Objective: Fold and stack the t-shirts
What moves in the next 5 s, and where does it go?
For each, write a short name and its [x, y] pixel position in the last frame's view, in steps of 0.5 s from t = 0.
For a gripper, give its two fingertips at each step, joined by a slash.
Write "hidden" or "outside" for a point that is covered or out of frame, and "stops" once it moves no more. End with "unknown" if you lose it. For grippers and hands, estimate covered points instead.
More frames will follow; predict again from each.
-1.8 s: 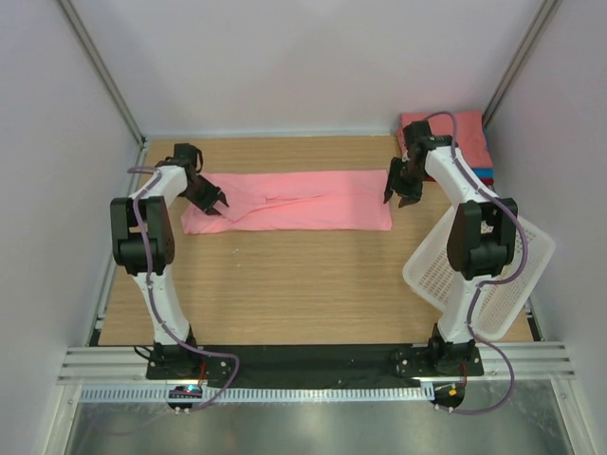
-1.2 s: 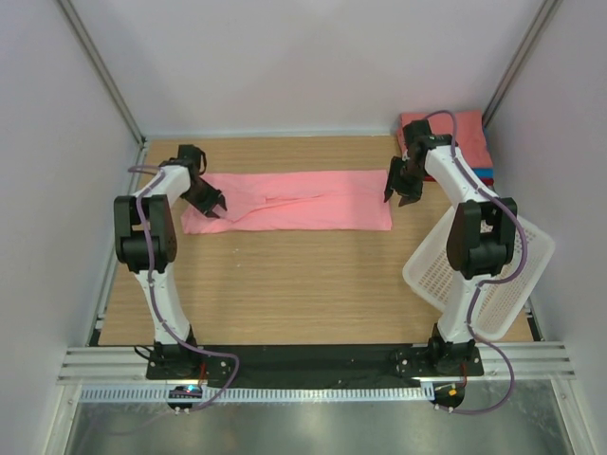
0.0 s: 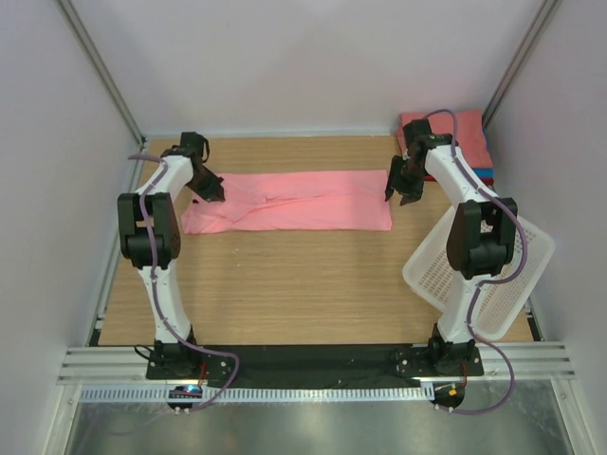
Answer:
robot's left gripper: [223, 200]/[223, 200] [211, 211]/[214, 207] [208, 203]/[212, 198] [207, 208]/[211, 203] [209, 204]/[209, 204] [214, 184]/[214, 184] [219, 183]/[219, 183] [221, 174]/[226, 168] [218, 205]/[224, 199] [229, 207]/[235, 201] [232, 211]/[238, 205]

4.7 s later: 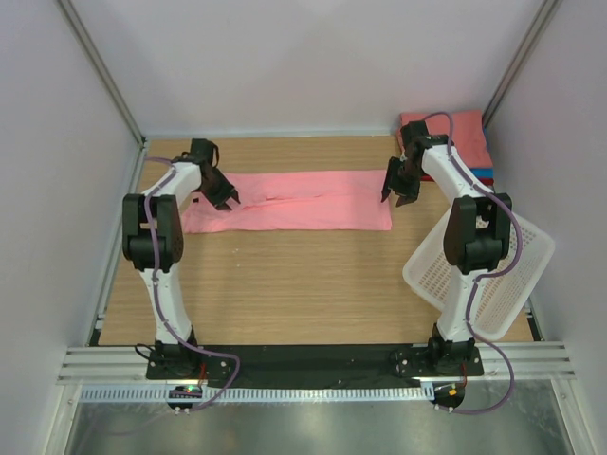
robot's left gripper: [232, 208]/[238, 202] [229, 213]/[236, 208] [228, 212]/[233, 209] [231, 209]/[232, 208] [234, 185]/[234, 185] [243, 183]/[244, 181] [223, 196]/[230, 190] [192, 225]/[199, 220] [184, 234]/[192, 228] [182, 235]/[182, 235] [169, 222]/[177, 217]
robot's right gripper: [383, 201]/[396, 205] [382, 201]/[396, 205] [382, 201]/[395, 205] [382, 200]/[395, 204] [382, 200]/[395, 204] [382, 199]/[395, 204] [379, 195]/[392, 200] [365, 208]/[378, 211] [378, 222]/[391, 224] [380, 223]/[393, 225] [383, 229]/[397, 232]

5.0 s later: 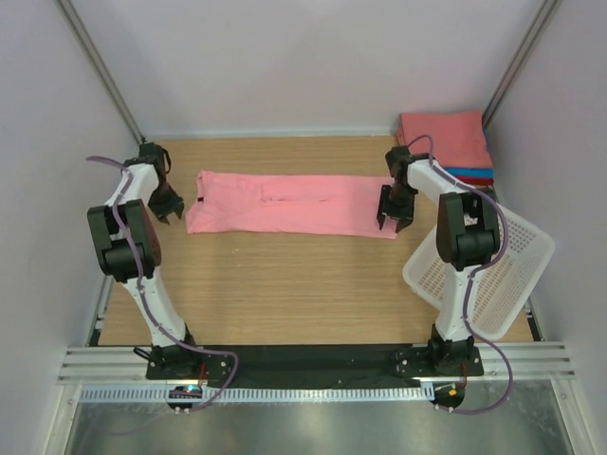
pink t-shirt: [293, 204] [293, 204] [290, 203] [282, 198] [282, 201] [287, 215] [288, 237] [288, 236] [282, 228] stops
robot's left gripper: [170, 223]/[178, 218] [190, 236]/[199, 226] [186, 214]/[186, 214] [181, 182]/[181, 182] [184, 177]/[184, 177] [196, 174]/[199, 171] [192, 177]/[199, 169] [215, 186]/[221, 180] [215, 162]/[217, 159] [200, 201]/[208, 192] [258, 288]/[269, 280]
robot's right gripper: [383, 228]/[397, 231] [378, 205]/[393, 209] [379, 205]/[394, 209] [330, 209]/[351, 201] [325, 223]/[345, 213] [323, 250]/[347, 247] [317, 277]/[344, 275] [331, 262]/[358, 260] [336, 263]/[363, 262] [342, 255]/[364, 257] [354, 274]/[369, 276]

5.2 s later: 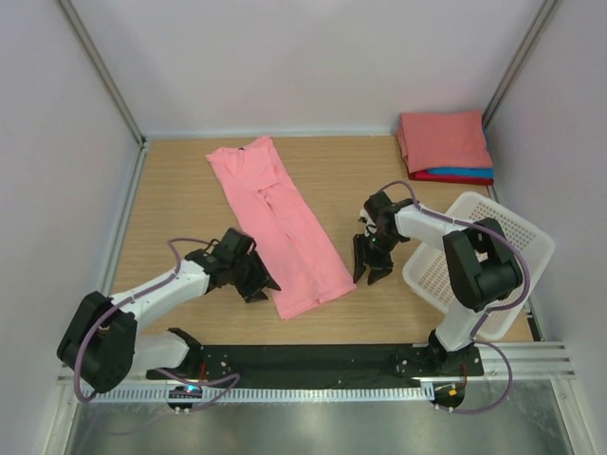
pink t-shirt: [281, 228] [281, 228] [281, 228] [281, 228] [279, 230] [285, 242] [285, 240] [281, 227] [278, 218] [276, 214] [276, 213]
robot's left gripper: [268, 296]/[278, 287] [267, 314]/[276, 304] [276, 312]/[284, 303] [280, 314]/[286, 306] [274, 316]/[274, 316] [274, 331]/[274, 331] [281, 324]/[281, 324] [269, 275]/[269, 275] [247, 247]/[247, 247] [244, 227]/[244, 227] [242, 224]/[245, 220]
robot's right gripper: [355, 281]/[368, 283] [352, 286]/[363, 288] [352, 286]/[358, 288] [351, 287]/[357, 288] [355, 291]/[355, 291] [362, 305]/[362, 305] [361, 292]/[361, 292] [336, 245]/[336, 245] [316, 206]/[316, 206] [312, 200]/[312, 200] [307, 201]/[309, 201]

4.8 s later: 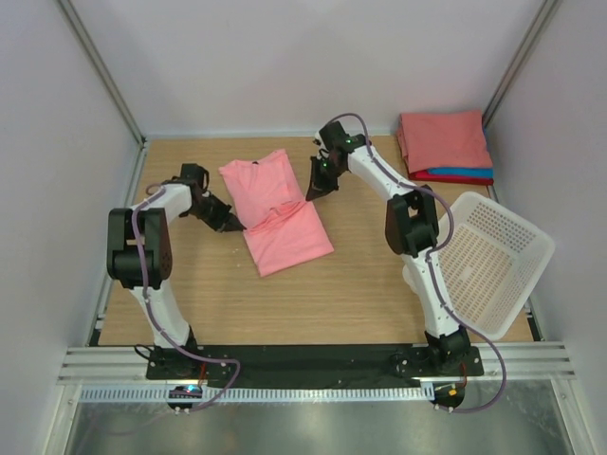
pink t-shirt: [276, 213] [276, 213] [276, 213] [276, 213] [276, 213] [277, 216] [291, 229] stops
robot's left gripper: [244, 229]/[244, 228] [233, 210]/[237, 206] [254, 230]/[257, 227] [239, 204]/[246, 198] [252, 267]/[260, 261] [256, 267]/[261, 263] [266, 261]/[270, 258] [260, 285]/[267, 280] [255, 298]/[264, 290] [264, 296]/[264, 296] [259, 292]/[259, 292]
robot's right gripper: [309, 199]/[309, 199] [307, 194]/[315, 197] [316, 202]/[323, 204] [327, 229]/[340, 231] [326, 244]/[337, 246] [333, 259]/[333, 259] [339, 283]/[339, 283] [341, 284]/[341, 284] [343, 286]/[343, 286] [343, 287]/[343, 287] [346, 282]/[346, 282]

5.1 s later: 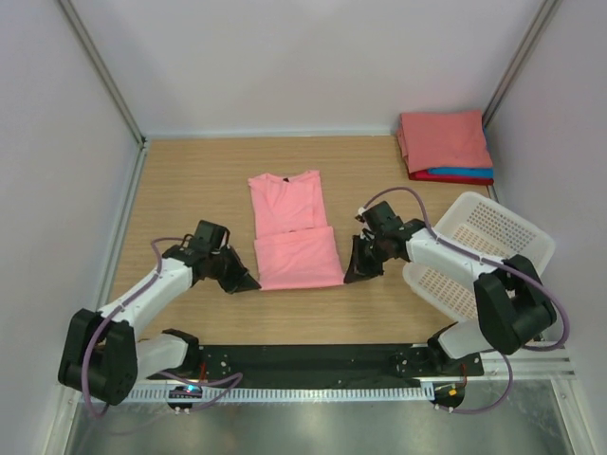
pink t-shirt: [295, 232] [292, 220] [288, 209] [287, 203] [287, 198] [286, 197] [282, 192] [280, 191] [282, 191] stops
robot's left gripper: [258, 286]/[258, 286] [252, 245]/[252, 245] [247, 187]/[247, 187] [254, 162]/[254, 162] [242, 167]/[245, 162] [269, 184]/[272, 181] [258, 172]/[260, 169] [257, 164]/[259, 160] [271, 201]/[274, 198] [270, 211]/[273, 208] [309, 208]/[312, 206]
robot's right gripper: [347, 280]/[347, 280] [343, 247]/[343, 247] [330, 187]/[330, 187] [322, 169]/[322, 169] [322, 159]/[330, 164] [316, 188]/[318, 189] [306, 219]/[308, 220] [298, 193]/[301, 195] [304, 169]/[307, 173] [310, 157]/[314, 163] [319, 160]/[325, 168]

